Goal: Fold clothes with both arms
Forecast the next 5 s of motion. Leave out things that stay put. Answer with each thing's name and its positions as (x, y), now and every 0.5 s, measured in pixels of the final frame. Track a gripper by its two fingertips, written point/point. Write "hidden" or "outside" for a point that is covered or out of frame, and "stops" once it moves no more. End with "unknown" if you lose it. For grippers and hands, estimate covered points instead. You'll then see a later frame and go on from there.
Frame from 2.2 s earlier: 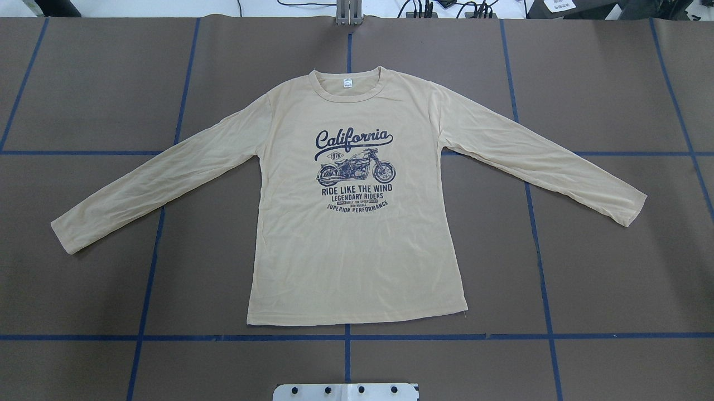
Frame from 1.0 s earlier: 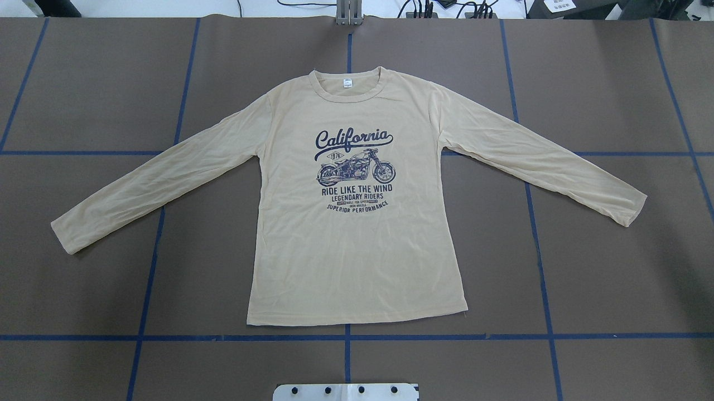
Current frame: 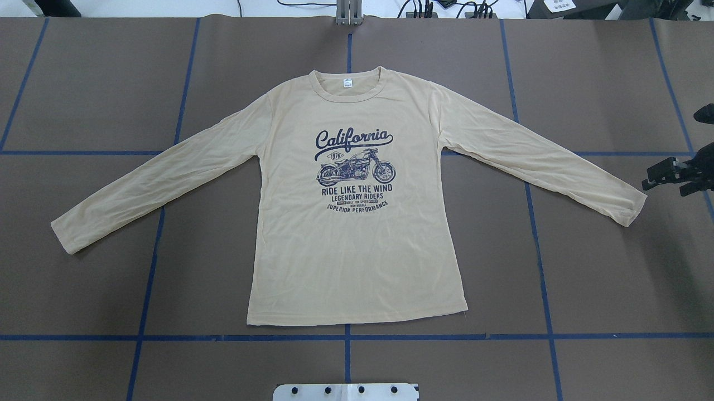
robot's right gripper: (645, 187)/(680, 192) (639, 192)/(672, 196) (636, 189)/(669, 195) (630, 185)/(665, 192) (629, 186)/(662, 195) (627, 190)/(658, 199) (625, 194)/(654, 202) (628, 196)/(650, 203) (630, 197)/(649, 203) (638, 198)/(639, 198) (629, 181)/(630, 181)

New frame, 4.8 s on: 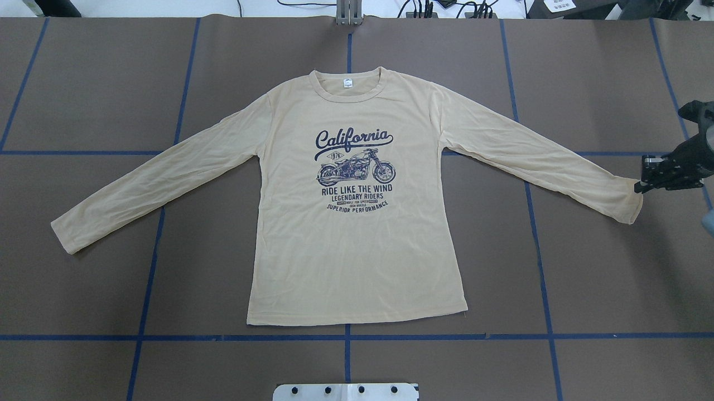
cream long-sleeve shirt: (353, 194) (350, 193) (343, 193) (335, 193) (331, 194) stops
robot's right gripper: (636, 190)/(637, 190) (598, 153)/(598, 153) (487, 114)/(488, 114) (384, 96)/(384, 96) (318, 84)/(319, 84) (275, 96)/(276, 96) (264, 122)/(264, 122) (250, 118)/(255, 119) (224, 83)/(266, 100) (282, 84)/(324, 106) (390, 92)/(428, 113)

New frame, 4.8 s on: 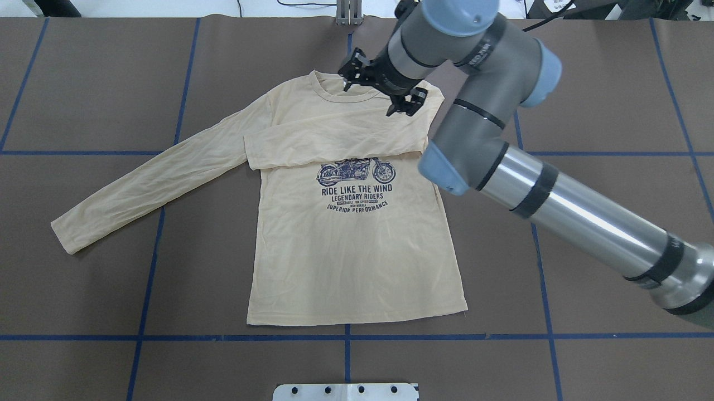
robot's left gripper: outside outside/(14, 210) (6, 201)/(37, 212) (29, 210)/(54, 218) (46, 219)/(64, 224) (46, 222)/(61, 226) (48, 220)/(63, 225) (52, 220)/(63, 223) (63, 217)/(64, 217) (110, 182)/(110, 182) (233, 142)/(234, 142)
robot's right gripper: (346, 89)/(385, 111) (459, 94)/(497, 115) (522, 101)/(559, 120) (531, 105)/(567, 123) (531, 105)/(568, 123) (531, 104)/(568, 122) (533, 105)/(569, 123) (534, 107)/(570, 125) (534, 108)/(571, 126) (559, 108)/(596, 124) (598, 107)/(635, 120)

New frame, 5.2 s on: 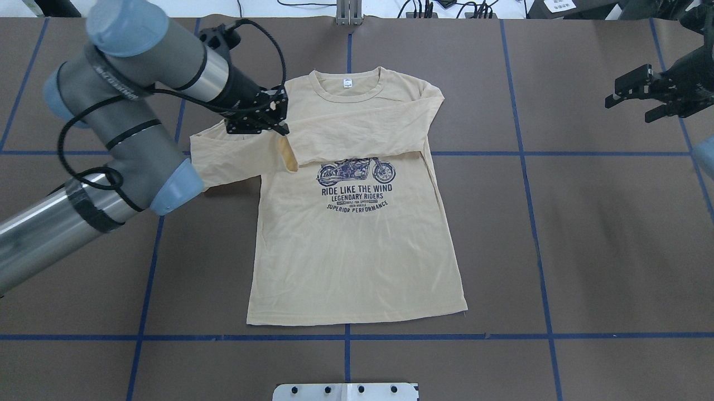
robot's left gripper: (283, 131)/(283, 131) (359, 97)/(359, 97) (396, 85)/(396, 85) (418, 98)/(418, 98) (428, 102)/(428, 102) (420, 106)/(446, 93) (394, 116)/(430, 100) (320, 130)/(355, 121) (270, 140)/(303, 133) (264, 141)/(297, 134) (264, 142)/(297, 134)
robot's right gripper: (606, 104)/(644, 118) (609, 104)/(647, 117) (608, 104)/(646, 117) (608, 104)/(645, 117) (606, 104)/(644, 117) (600, 104)/(637, 117) (530, 121)/(566, 140) (469, 183)/(503, 207) (448, 257)/(479, 284) (449, 281)/(479, 306) (449, 286)/(476, 310)

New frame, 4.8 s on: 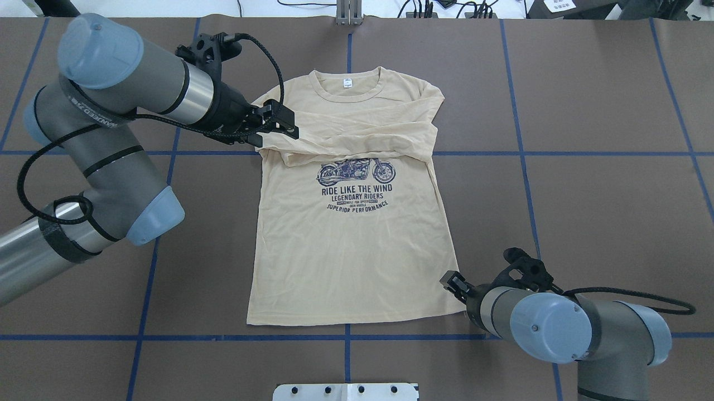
robot's left gripper: (264, 142)/(297, 134) (264, 142)/(297, 134) (264, 142)/(297, 134) (264, 142)/(297, 134) (264, 142)/(297, 134) (256, 157)/(292, 144) (234, 242)/(272, 226) (227, 305)/(262, 291) (234, 316)/(263, 304) (239, 324)/(264, 315) (242, 325)/(263, 318)
robot's right gripper: (449, 285)/(476, 310) (450, 288)/(476, 311) (449, 294)/(474, 315) (450, 296)/(472, 315) (459, 304)/(460, 305) (464, 308)/(464, 309) (465, 316)/(465, 316) stops

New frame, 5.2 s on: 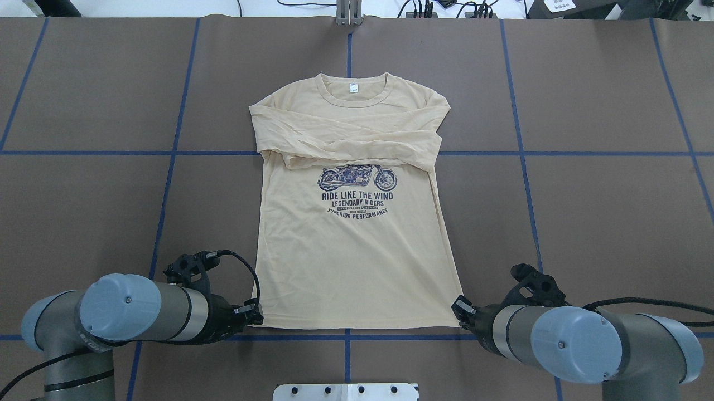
cream long-sleeve shirt: (354, 206) (354, 206) (354, 207) (356, 211) (357, 205) (356, 185) (356, 164) (356, 153) (357, 148) (357, 142) (356, 141)
robot's left gripper: (243, 325)/(262, 318) (245, 325)/(259, 319) (252, 320)/(252, 320) (252, 322)/(252, 322) (246, 306)/(247, 306) (246, 243)/(247, 243) (244, 184)/(244, 184) (248, 147)/(249, 147) (245, 111)/(246, 111) (257, 94)/(258, 93) (263, 87)/(263, 87)
robot's right gripper: (464, 321)/(464, 322) (464, 321)/(465, 322) (464, 321)/(465, 322) (475, 325)/(475, 325) (479, 306)/(479, 307) (469, 245)/(470, 245) (470, 177)/(470, 178) (471, 126)/(471, 127) (465, 93)/(465, 93) (462, 89)/(462, 89) (454, 91)/(455, 91)

